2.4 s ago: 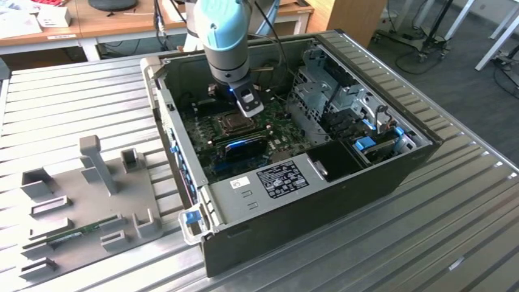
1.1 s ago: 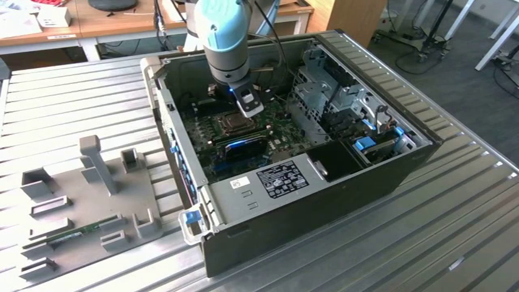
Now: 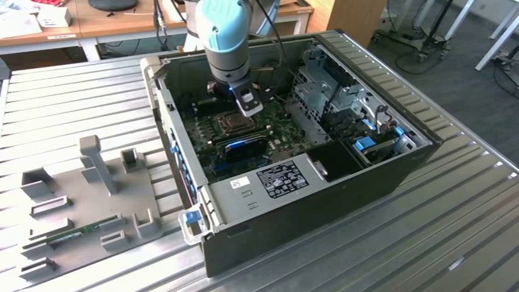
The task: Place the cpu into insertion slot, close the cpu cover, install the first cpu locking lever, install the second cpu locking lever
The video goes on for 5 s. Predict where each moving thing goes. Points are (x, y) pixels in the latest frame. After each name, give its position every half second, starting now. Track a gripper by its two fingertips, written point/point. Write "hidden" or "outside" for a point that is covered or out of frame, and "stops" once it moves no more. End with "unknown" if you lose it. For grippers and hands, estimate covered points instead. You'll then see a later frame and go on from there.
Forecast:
gripper: (237, 102)/(237, 102) (237, 99)/(237, 99) (238, 97)/(238, 97) (239, 99)/(238, 99) (240, 103)/(240, 103) (241, 108)/(241, 108) (241, 109)/(241, 109) (241, 109)/(241, 109) (240, 112)/(240, 112) stops

